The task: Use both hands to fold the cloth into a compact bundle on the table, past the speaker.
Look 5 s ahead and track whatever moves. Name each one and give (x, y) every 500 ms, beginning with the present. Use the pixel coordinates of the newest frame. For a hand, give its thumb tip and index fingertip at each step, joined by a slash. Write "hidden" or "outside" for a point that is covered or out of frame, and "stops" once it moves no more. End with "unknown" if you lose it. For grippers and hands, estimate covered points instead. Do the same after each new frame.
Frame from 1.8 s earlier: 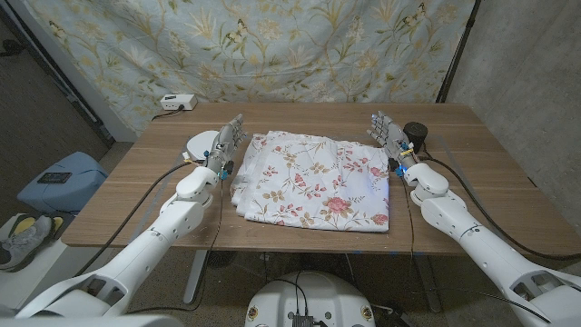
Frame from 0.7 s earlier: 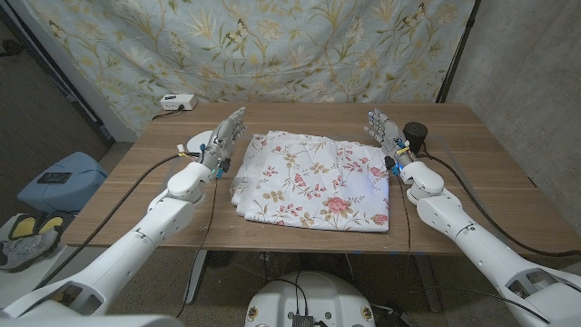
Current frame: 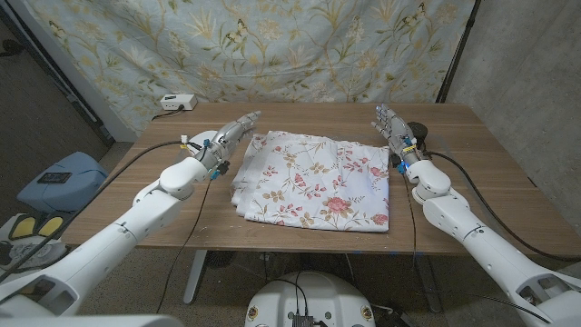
left robot hand: (247, 124)/(260, 112) (248, 131)/(264, 119) (248, 140)/(266, 128) (247, 152)/(266, 141) (248, 163)/(267, 153) (251, 174)/(268, 165) (246, 180)/(263, 173) (247, 187)/(264, 180) (247, 191)/(264, 185) (248, 193)/(263, 189) (248, 195)/(263, 192)
right robot hand: (389, 114)/(383, 104) (394, 112)/(388, 103) (399, 111)/(391, 102) (402, 110)/(394, 100) (405, 107)/(397, 97) (409, 105)/(401, 95) (411, 104)/(402, 94) (414, 104)/(405, 95) stops

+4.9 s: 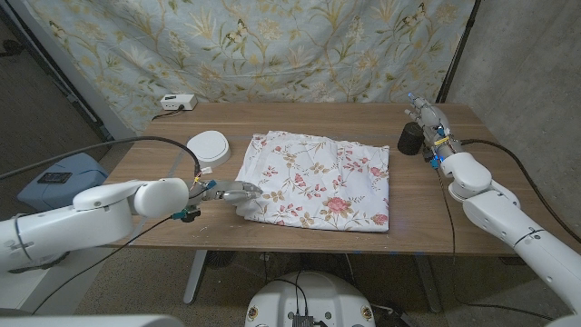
right robot hand: (418, 103)/(409, 94) (411, 104)/(401, 98) (404, 106)/(393, 101) (397, 112)/(385, 110) (392, 119)/(380, 119) (390, 126)/(379, 127) (389, 132)/(379, 134) (387, 137)/(379, 139) (383, 140)/(377, 143) (377, 144)/(375, 146) (370, 146)/(375, 150)

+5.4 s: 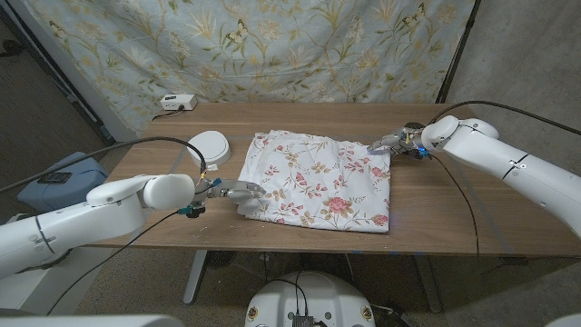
white floral cloth: (315, 182) (316, 183) (316, 183) (315, 183) (315, 182) (314, 180) (313, 178) (312, 176) (311, 174) (311, 171) (310, 169)
right robot hand: (368, 150)/(375, 153) (368, 157)/(377, 156) (364, 157)/(375, 156) (360, 154)/(371, 153) (356, 151)/(368, 149) (352, 146)/(363, 144) (345, 142)/(357, 140) (338, 138)/(351, 136) (333, 132)/(346, 131) (328, 127)/(340, 126) (321, 124)/(333, 123)

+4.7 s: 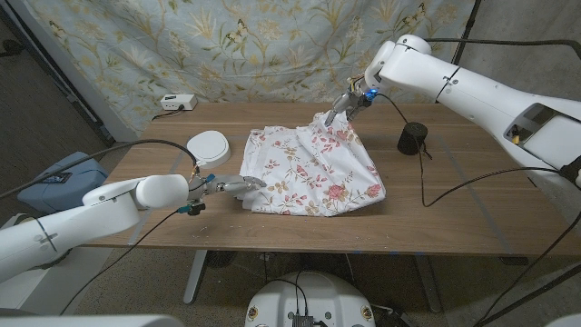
white floral cloth: (310, 170) (309, 168) (307, 167) (304, 164) (300, 163) (299, 163) (297, 163) (295, 163) (292, 164) (289, 165) (288, 166)
right robot hand: (326, 124)/(338, 124) (318, 124)/(329, 122) (308, 123)/(320, 121) (299, 120)/(310, 118) (290, 118)/(301, 117) (286, 119)/(298, 119) (282, 120)/(294, 120) (278, 121)/(290, 122) (271, 121)/(283, 124) (264, 123)/(276, 127) (257, 127)/(269, 131)

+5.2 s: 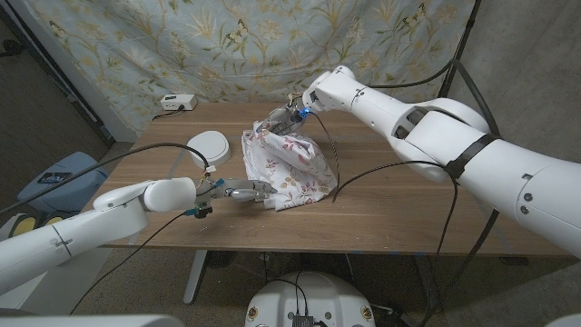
left robot hand: (256, 194)/(277, 192) (257, 194)/(278, 192) (258, 195)/(279, 192) (259, 196)/(281, 193) (260, 196)/(282, 194) (257, 195)/(280, 194) (251, 189)/(273, 187) (247, 180)/(271, 178) (245, 173)/(273, 170) (243, 167)/(272, 165) (245, 160)/(273, 157)
right robot hand: (255, 129)/(267, 133) (253, 131)/(265, 137) (251, 134)/(261, 144) (252, 137)/(257, 152) (254, 138)/(255, 156) (255, 139)/(256, 157) (258, 139)/(258, 158) (265, 136)/(262, 156) (269, 133)/(264, 155) (272, 131)/(266, 153) (274, 131)/(267, 152)

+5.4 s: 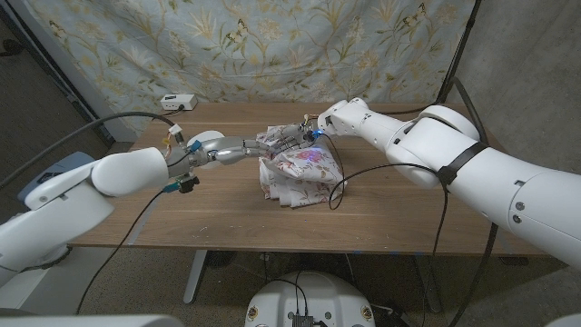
left robot hand: (246, 154)/(274, 151) (251, 155)/(278, 152) (257, 156)/(281, 153) (262, 161)/(285, 158) (267, 166)/(289, 164) (271, 172)/(291, 170) (270, 175)/(289, 174) (269, 177)/(287, 176) stops
right robot hand: (275, 130)/(269, 151) (271, 129)/(268, 149) (267, 129)/(267, 148) (266, 127)/(267, 146) (266, 126)/(267, 145) (267, 126)/(267, 144) (268, 123)/(267, 140) (267, 116)/(266, 132) (267, 109)/(265, 124) (267, 106)/(265, 120) (267, 108)/(266, 119)

